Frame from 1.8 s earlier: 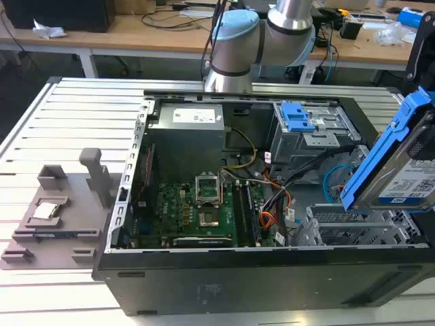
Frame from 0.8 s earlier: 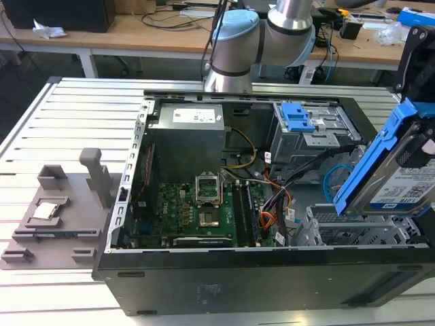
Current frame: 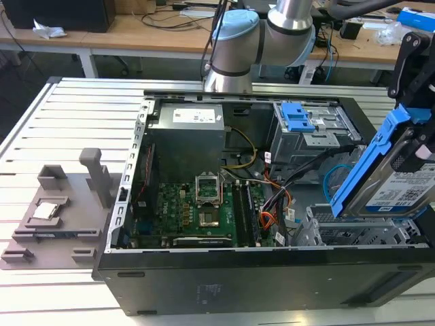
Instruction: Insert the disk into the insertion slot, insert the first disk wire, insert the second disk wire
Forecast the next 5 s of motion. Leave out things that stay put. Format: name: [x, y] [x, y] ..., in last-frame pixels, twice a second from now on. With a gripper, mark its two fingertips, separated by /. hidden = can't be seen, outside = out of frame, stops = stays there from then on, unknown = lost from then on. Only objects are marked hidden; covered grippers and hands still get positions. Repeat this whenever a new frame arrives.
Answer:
hard disk in blue caddy: [411, 166] [407, 165] [404, 165] [401, 164] [398, 164] [395, 167] [391, 170] [388, 170] [384, 174] [380, 179] [374, 184]
gripper: [386, 146]/[399, 165] [384, 147]/[397, 166] [382, 148]/[394, 167] [379, 148]/[391, 167] [375, 145]/[387, 164] [370, 149]/[381, 167] [368, 151]/[378, 169] [364, 152]/[374, 169] [361, 154]/[371, 171] [357, 160]/[366, 178] [354, 165]/[363, 183]

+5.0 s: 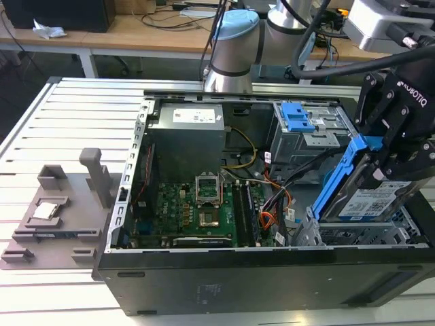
hard disk in blue caddy: [374, 184] [372, 187] [370, 190] [368, 192] [365, 195] [359, 204] [352, 215] [344, 226] [337, 236] stops
gripper: [354, 165]/[363, 183] [351, 169]/[360, 186] [348, 175]/[356, 192] [347, 176]/[355, 193] [347, 176]/[355, 193] [345, 171]/[358, 197] [345, 172]/[357, 197] [349, 182]/[352, 188] [350, 185]/[351, 185] [352, 185]/[352, 185] [355, 188]/[355, 188]

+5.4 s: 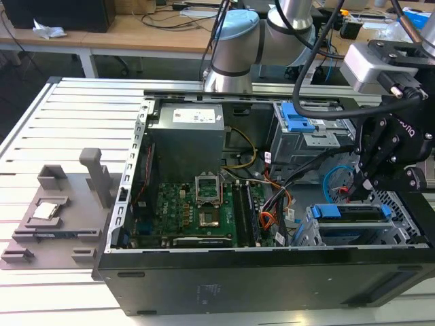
gripper: [354, 191]/[354, 191] [354, 191]/[354, 191] [354, 190]/[354, 191] [352, 187]/[356, 195] [350, 183]/[358, 200] [350, 184]/[357, 201] [350, 182]/[357, 197] [352, 183]/[359, 198] [354, 187]/[357, 194] [355, 189]/[357, 192] [356, 191]/[358, 194]

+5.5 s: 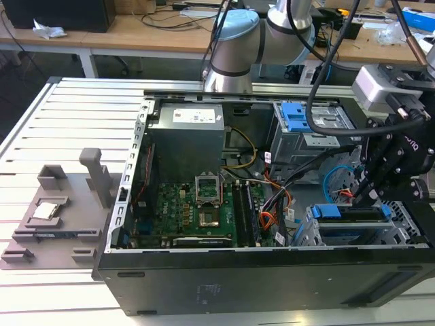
gripper: [359, 196]/[360, 200] [364, 197]/[365, 200] [370, 197]/[372, 200] [370, 198]/[372, 201] [369, 199]/[370, 203] [366, 199]/[368, 203] [365, 196]/[366, 200] [364, 198]/[365, 202] [363, 201]/[365, 205] [363, 202]/[365, 206] [362, 200]/[366, 208]

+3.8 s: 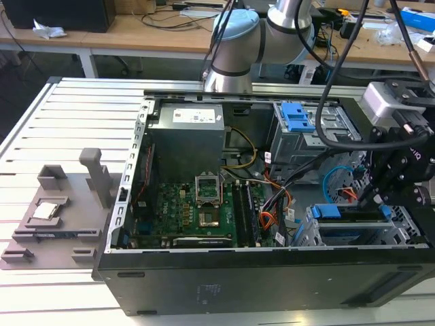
gripper: [363, 200]/[365, 203] [363, 202]/[365, 206] [363, 202]/[365, 206] [363, 199]/[367, 207] [370, 190]/[374, 198] [374, 185]/[376, 189] [377, 183]/[377, 183] [377, 183]/[377, 183] [377, 182]/[377, 183] [377, 182]/[377, 183] [375, 178]/[379, 186]

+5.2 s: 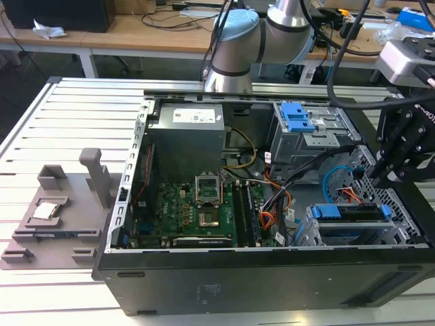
gripper: [373, 175]/[377, 183] [370, 171]/[375, 179] [367, 170]/[371, 178] [363, 170]/[367, 177] [360, 167]/[364, 175] [360, 166]/[365, 173] [353, 168]/[358, 176] [350, 170]/[355, 177] [352, 172]/[354, 175] [357, 184]/[359, 188] [354, 189]/[356, 193]

